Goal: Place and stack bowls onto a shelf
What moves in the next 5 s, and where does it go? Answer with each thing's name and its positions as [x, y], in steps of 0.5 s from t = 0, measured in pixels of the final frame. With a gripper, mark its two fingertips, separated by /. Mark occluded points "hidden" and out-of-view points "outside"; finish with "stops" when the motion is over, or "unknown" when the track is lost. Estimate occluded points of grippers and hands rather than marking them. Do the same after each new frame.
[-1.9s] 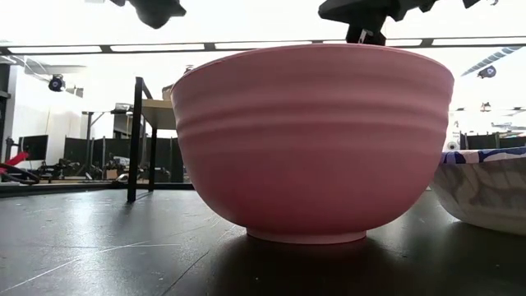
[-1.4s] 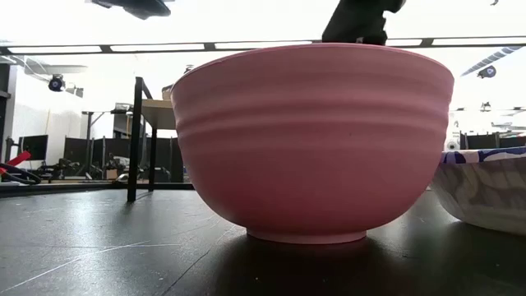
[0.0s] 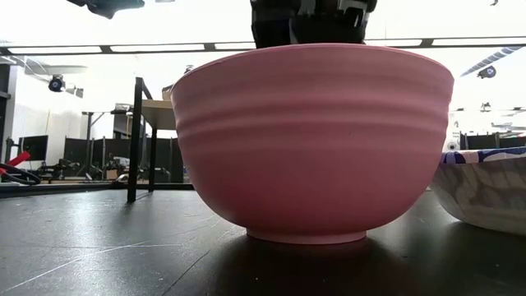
pink bowl: [312, 140] [309, 137] [290, 98] [263, 29] [260, 6] [278, 29] [297, 52] [311, 73] [308, 86] stops
right gripper: [275, 86]/[321, 86] [284, 84]/[309, 83] [285, 54]/[297, 52] [279, 12]/[288, 10] outside outside outside [329, 60]/[337, 65] [324, 68]/[336, 70] [307, 68]/[315, 70] [293, 70]/[298, 72]

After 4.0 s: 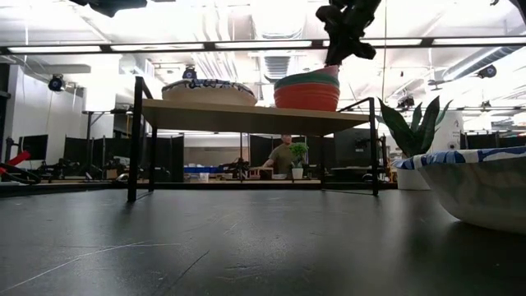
left gripper: [108, 16]/[113, 16] [108, 17]/[113, 16] [108, 17]/[113, 16] [108, 17]/[113, 16] [108, 17]/[113, 16] [108, 17]/[113, 16] [108, 17]/[113, 16] [108, 17]/[113, 16] [106, 23]/[112, 22] [113, 43]/[119, 42] [126, 48]/[132, 47]
right gripper: [324, 67]/[336, 70] [306, 68]/[314, 70] [293, 70]/[298, 72] [294, 73]/[299, 75] [282, 74]/[287, 76] [278, 75]/[282, 77] [277, 75]/[282, 76] [271, 70]/[276, 72] [276, 24]/[281, 26] [333, 35]/[347, 45] [378, 61]/[414, 79]

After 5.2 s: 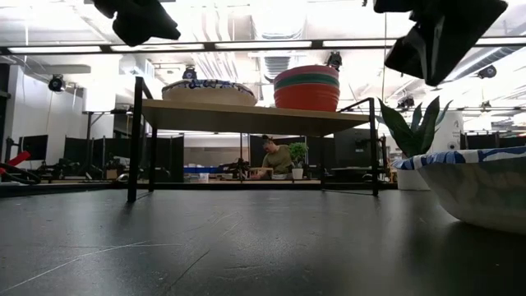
white bowl with blue pattern: [508, 189] [508, 189] [508, 189] [485, 171] [297, 37] [229, 28] [210, 51] [208, 65] [209, 72] [212, 84] [214, 87]
left gripper: [130, 46]/[136, 45] [130, 47]/[136, 46] [131, 46]/[137, 45] [132, 34]/[137, 33] [116, 21]/[121, 21] [95, 27]/[100, 26] [81, 33]/[86, 32] [75, 35]/[81, 35] stops
right gripper: [386, 65]/[432, 86] [441, 134]/[469, 116] [444, 168]/[489, 164] [445, 135]/[459, 140] [337, 35]/[344, 44] [275, 28]/[276, 38] [248, 46]/[248, 55] [242, 58]/[243, 67] [240, 60]/[245, 68] [239, 59]/[246, 66] [242, 52]/[248, 56]

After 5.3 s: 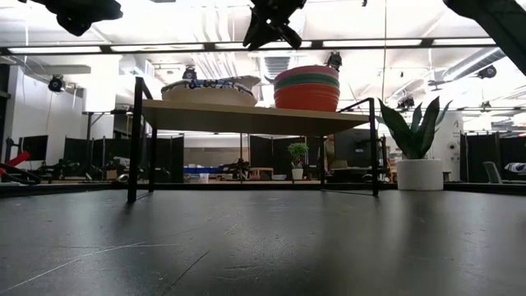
left gripper: [75, 35]/[81, 35] [75, 35]/[81, 35] [75, 35]/[81, 35] [75, 36]/[81, 35] [88, 28]/[94, 27] [100, 25]/[106, 24] [101, 24]/[108, 24] [54, 27]/[72, 28] [16, 30]/[44, 30] outside outside
right gripper: [243, 47]/[249, 50] [245, 72]/[251, 74] [247, 80]/[254, 81] [241, 83]/[247, 84] [235, 33]/[241, 36] [272, 18]/[278, 22] [318, 12]/[323, 17] [360, 23]/[365, 25] [396, 36]/[401, 35] [396, 34]/[402, 33] [397, 31]/[403, 30]

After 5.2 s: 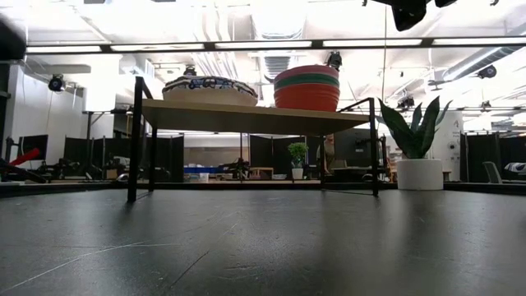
gray-blue bowl: [2, 39] [178, 11] [254, 9] [285, 31] [292, 37] [300, 62] [303, 76] [303, 76] [303, 77] [304, 77] [307, 81]
left gripper: outside [174, 15]/[181, 8] [226, 17]/[231, 11] [264, 39]/[268, 35] [271, 42]/[275, 37] [277, 50]/[283, 46] [276, 59]/[283, 55] [271, 66]/[277, 63] [269, 70]/[274, 67] [273, 59]/[278, 57] [275, 67]/[280, 63]
right gripper: [398, 30]/[404, 30] [401, 36]/[407, 35] [403, 41]/[409, 40] stops

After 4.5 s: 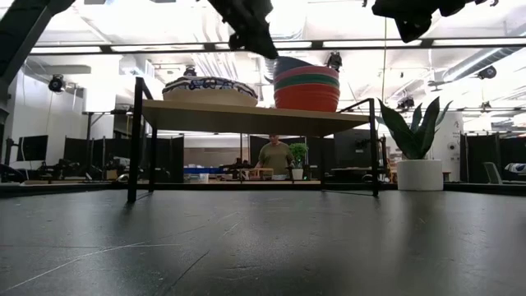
left gripper: [273, 59]/[278, 57] [275, 67]/[280, 63] [271, 67]/[276, 63] [220, 40]/[225, 38] [168, 14]/[173, 12] [153, 14]/[157, 13] [146, 22]/[151, 21] [140, 28]/[145, 27] [137, 32]/[142, 31] stops
right gripper: [404, 42]/[409, 41] [404, 42]/[409, 41] [404, 39]/[410, 38] [366, 51]/[371, 51] [327, 63]/[332, 65] [319, 48]/[324, 51] [319, 25]/[324, 30] [425, 47]/[431, 49] [516, 67]/[520, 64] outside outside

